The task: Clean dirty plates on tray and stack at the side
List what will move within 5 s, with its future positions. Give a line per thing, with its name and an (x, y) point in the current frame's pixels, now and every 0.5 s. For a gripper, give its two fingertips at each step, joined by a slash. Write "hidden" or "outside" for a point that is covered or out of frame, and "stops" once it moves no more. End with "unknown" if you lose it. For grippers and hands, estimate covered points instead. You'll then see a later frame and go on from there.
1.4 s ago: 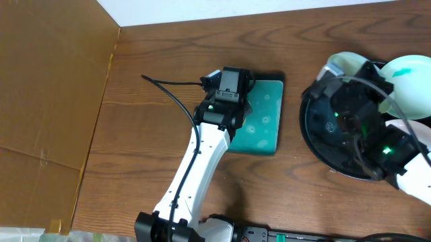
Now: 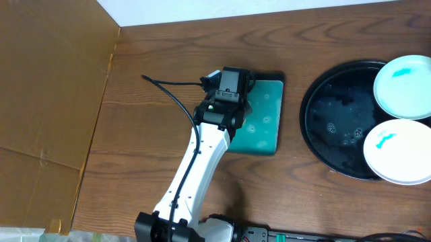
mint green plate: (409, 87) (411, 88) (412, 89) (415, 92) (413, 91) (412, 90) (412, 90) (412, 90) (407, 88) (384, 91) (351, 100)
right gripper: outside outside outside (419, 91)/(423, 94) (417, 89)/(421, 93) (422, 95)/(426, 97) (420, 104)/(424, 107) (418, 108)/(422, 112) (420, 105)/(424, 108) (407, 99)/(411, 102) (383, 91)/(387, 95)

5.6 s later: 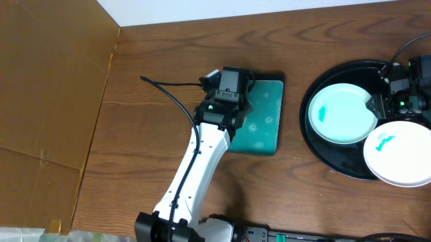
yellow and green sponge: hidden (245, 110) (265, 108) (301, 110) (331, 112) (337, 116) (328, 108) (327, 106) (332, 111) (326, 104) (342, 114)
left gripper: (236, 108)/(248, 110) (239, 108)/(252, 108) (257, 106)/(271, 107) (294, 107)/(307, 110) (324, 109)/(338, 113) (331, 113)/(345, 117) (322, 105)/(336, 110) (320, 103)/(334, 109) (326, 108)/(338, 114) (319, 101)/(333, 107) (335, 111)/(349, 114)

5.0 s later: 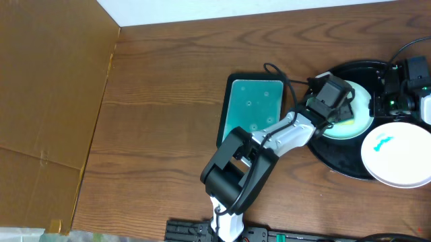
mint green plate: (341, 110) (341, 110) (341, 110) (341, 110) (343, 106) (347, 101) (354, 76) (365, 69) (370, 72) hidden hidden
yellow and green sponge: (342, 114) (330, 117) (328, 118) (325, 118) (309, 110) (283, 95) (233, 113) stops
left gripper: (335, 111)/(349, 114) (324, 112)/(336, 116) (322, 112)/(334, 117) (319, 113)/(332, 118) (302, 106)/(315, 110) (275, 93)/(289, 97) (226, 110)/(238, 111) stops
right gripper: (369, 105)/(372, 108) (369, 105)/(372, 108) (369, 105)/(372, 108) (369, 105)/(372, 108) (370, 100)/(373, 103) (370, 91)/(374, 95) (352, 65)/(356, 62) (365, 55)/(370, 50) (384, 72)/(389, 75) outside outside

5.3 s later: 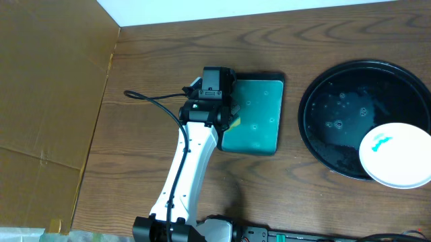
white plate: (399, 156) (399, 156) (399, 156) (398, 155) (396, 154) (380, 139) (377, 129) (379, 129) stops
right gripper: outside outside (416, 142)/(426, 147) (397, 153)/(407, 159) (390, 155)/(399, 160) (393, 155)/(399, 158) (394, 133)/(398, 136) (391, 135)/(394, 140) (386, 130)/(394, 137) (384, 121)/(395, 127) (382, 121)/(392, 123)

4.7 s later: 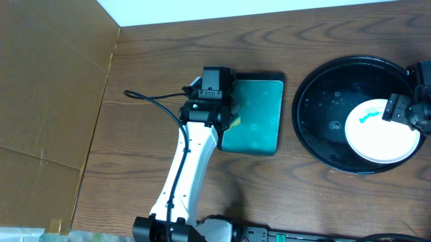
white plate: (383, 131) (379, 131) (367, 133) (365, 133) (356, 128) (353, 126) (351, 126) (349, 126) (347, 125) (345, 123) (343, 119)
yellow and green sponge: (232, 114) (232, 114) (232, 114) (232, 114) (232, 114) (232, 114) (234, 115) (237, 115) (240, 116) (243, 117) (247, 117)
left gripper: (224, 110)/(237, 112) (224, 110)/(237, 112) (224, 110)/(237, 112) (224, 110)/(237, 112) (224, 110)/(237, 112) (224, 110)/(237, 112) (226, 111)/(239, 112) (229, 112)/(243, 112) (232, 113)/(246, 112) (236, 113)/(249, 112) (240, 114)/(253, 113)
right gripper: (384, 117)/(395, 121) (380, 120)/(389, 121) (365, 107)/(375, 110) (362, 129)/(373, 131) (363, 132)/(370, 136) (345, 142)/(356, 148) (349, 138)/(358, 143) (358, 130)/(365, 134) (367, 122)/(371, 125) (370, 117)/(374, 121) (371, 114)/(374, 118)

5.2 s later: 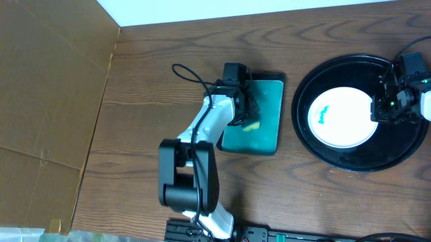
yellow and green sponge: (249, 117) (247, 111) (246, 104) (269, 101) (307, 98) (334, 107) (331, 112) (336, 111) (335, 107) (325, 99) (286, 91)
rectangular basin of teal water: (251, 114) (251, 110) (251, 106) stops
left gripper: (242, 114)/(255, 113) (240, 109)/(254, 108) (238, 103)/(252, 103) (261, 101)/(275, 102) (299, 100)/(314, 104) (327, 108)/(341, 112) (324, 109)/(338, 115) (329, 109)/(343, 113) (328, 105)/(342, 109) (318, 97)/(331, 102) (279, 88)/(294, 93)

